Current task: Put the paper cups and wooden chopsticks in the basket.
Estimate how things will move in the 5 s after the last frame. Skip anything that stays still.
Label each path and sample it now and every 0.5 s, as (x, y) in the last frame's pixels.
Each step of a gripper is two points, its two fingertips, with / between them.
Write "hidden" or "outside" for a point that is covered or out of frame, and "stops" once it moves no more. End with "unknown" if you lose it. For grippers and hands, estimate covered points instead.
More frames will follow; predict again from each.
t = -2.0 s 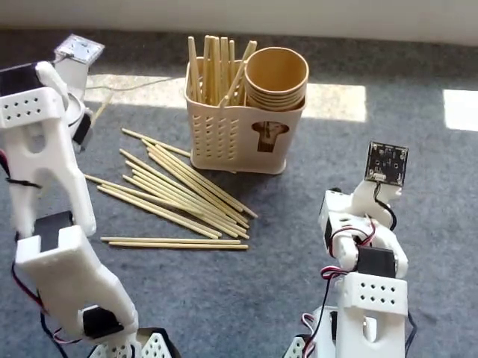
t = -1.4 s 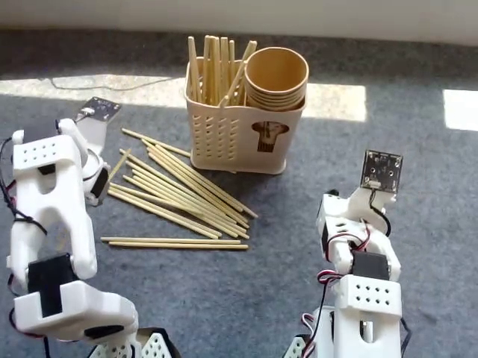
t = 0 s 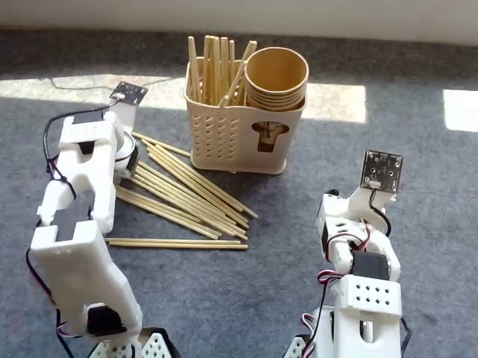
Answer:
wooden chopstick: (109, 204) (100, 191) (95, 167) (109, 169) (164, 91) (189, 58) (208, 52) (208, 89) (207, 93) stops
left gripper: (117, 176)/(122, 178) (111, 155)/(116, 157) (111, 122)/(116, 124) (125, 110)/(131, 113) (167, 33)/(174, 34) (190, 13)/(197, 14) (208, 6)/(214, 7) (181, 6)/(221, 2) (81, 19)/(112, 12) (93, 82)/(119, 77) (113, 126)/(132, 121)
right gripper: (330, 193)/(335, 191) (325, 192)/(330, 190) (324, 192)/(329, 190) (319, 199)/(324, 197) stops

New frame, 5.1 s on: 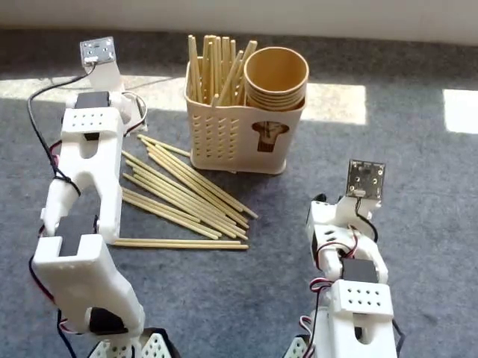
wooden chopstick: (178, 151) (178, 151) (178, 151) (149, 162) (120, 174) (111, 146) (131, 108) (135, 63) (194, 67) (200, 78) (206, 89)
wooden chopstick: (206, 181) (206, 181) (206, 181) (115, 230) (24, 279) stops
wooden chopstick: (197, 185) (197, 185) (197, 185) (145, 222) (93, 259) (93, 259) (93, 259) (93, 259) (93, 259) hidden hidden
wooden chopstick: (158, 213) (158, 213) (158, 213) (141, 227) (124, 242) (125, 236) stops
wooden chopstick: (161, 210) (161, 210) (161, 210) (158, 218) (155, 227) (146, 239) stops
left gripper: (119, 130)/(137, 124) (125, 139)/(143, 129) (135, 139)/(143, 133) (113, 141)/(119, 135) (90, 142)/(96, 138) (78, 109)/(83, 105) (101, 60)/(106, 57) (108, 13)/(114, 10) (184, 6)/(190, 4) (170, 6)/(184, 4) (156, 7)/(177, 3)

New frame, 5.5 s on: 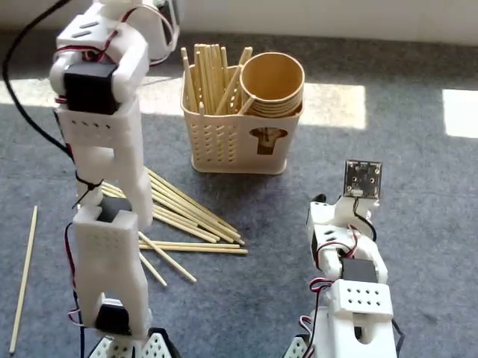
wooden chopstick: (24, 279) (24, 279) (24, 279) (24, 279) (24, 279) (24, 279) (24, 275) (30, 254) (36, 233) (65, 210) hidden
left gripper: (142, 7)/(170, 3) (39, 48)/(66, 40) (4, 128)/(18, 121) (0, 199)/(14, 196) (19, 223)/(37, 223) (23, 228)/(38, 229) (31, 227)/(40, 230) (40, 204)/(48, 207) (49, 181)/(55, 183) (77, 159)/(83, 162) (114, 125)/(119, 127)

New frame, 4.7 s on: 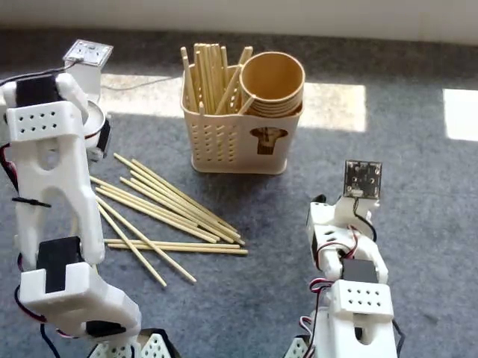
wooden chopstick: (77, 201) hidden (169, 89) (196, 46) (200, 43) (205, 73) (209, 98) stops
left gripper: (88, 151)/(94, 153) (134, 103)/(140, 106) (182, 45)/(188, 47) (205, 2)/(212, 3) (196, 0)/(207, 0) (179, 8)/(201, 5) (140, 38)/(169, 33) (82, 100)/(108, 94) (53, 161)/(75, 154) (59, 208)/(78, 201) (74, 233)/(90, 227)

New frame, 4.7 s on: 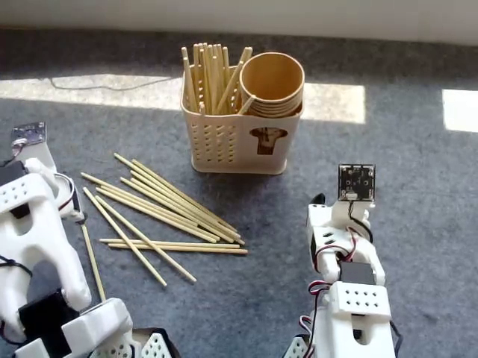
wooden chopstick: (93, 259) (93, 259) (93, 259) (88, 258) (83, 257) hidden (84, 134) (111, 87) (175, 41) (203, 41) (213, 63)
left gripper: (68, 225)/(85, 219) (78, 238)/(93, 232) (79, 236)/(90, 231) (77, 229)/(86, 226) (75, 223)/(81, 222) (51, 173)/(57, 172) (65, 118)/(71, 117) (93, 34)/(100, 33) (157, 0)/(164, 0) (196, 0)/(202, 0) (209, 10)/(217, 10)

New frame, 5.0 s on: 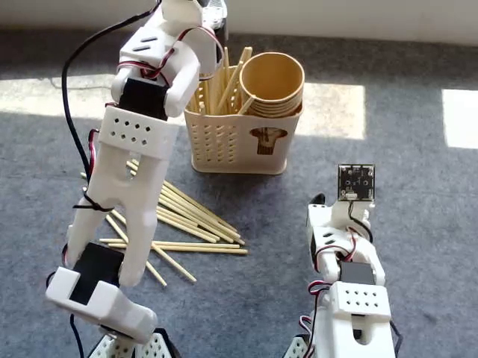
wooden chopstick: (213, 63) (216, 84) (218, 101) stops
wooden chopstick: (146, 239) (146, 239) (146, 239) (146, 239) (146, 239) (146, 239) (145, 239) (142, 242) (137, 245) stops
left gripper: (209, 10)/(217, 10) (176, 38)/(195, 37) (138, 73)/(164, 71) (91, 132)/(113, 128) (88, 168)/(108, 163) (85, 204)/(103, 198) (93, 215)/(110, 210) (101, 219)/(114, 213) (102, 219)/(111, 213) stops

